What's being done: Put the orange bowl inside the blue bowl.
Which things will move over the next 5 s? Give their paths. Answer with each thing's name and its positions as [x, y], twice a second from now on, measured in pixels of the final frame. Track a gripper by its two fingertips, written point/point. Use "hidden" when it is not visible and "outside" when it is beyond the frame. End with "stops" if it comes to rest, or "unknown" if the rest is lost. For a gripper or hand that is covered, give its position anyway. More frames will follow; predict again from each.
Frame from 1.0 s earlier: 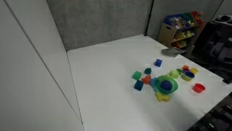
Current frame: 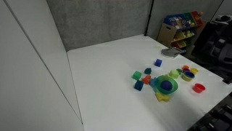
red-orange bowl: [199, 88] [199, 88] [199, 88] [199, 88] [199, 88] [199, 88] [199, 88] [199, 88] [198, 86] [198, 83] [197, 76]
gripper: [231, 44]/[219, 48] [219, 52]/[208, 55] [212, 61]/[201, 63] [211, 63]/[200, 66] [211, 72]/[200, 74] [211, 79]/[200, 81] [209, 83]/[198, 85] [206, 85]/[196, 87] [204, 87]/[195, 88] [202, 84]/[194, 85] [201, 74]/[193, 75]

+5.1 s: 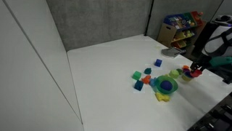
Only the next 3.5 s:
red-orange bowl: [196, 73] [193, 70] [191, 71] [190, 73] [190, 74] stops
gripper: [200, 72]/[192, 73] [197, 68]/[189, 69] [195, 70]/[187, 71] [195, 72]/[187, 73] [197, 70]/[187, 72] [203, 65]/[193, 67] [210, 61]/[199, 64] [220, 49]/[207, 53]

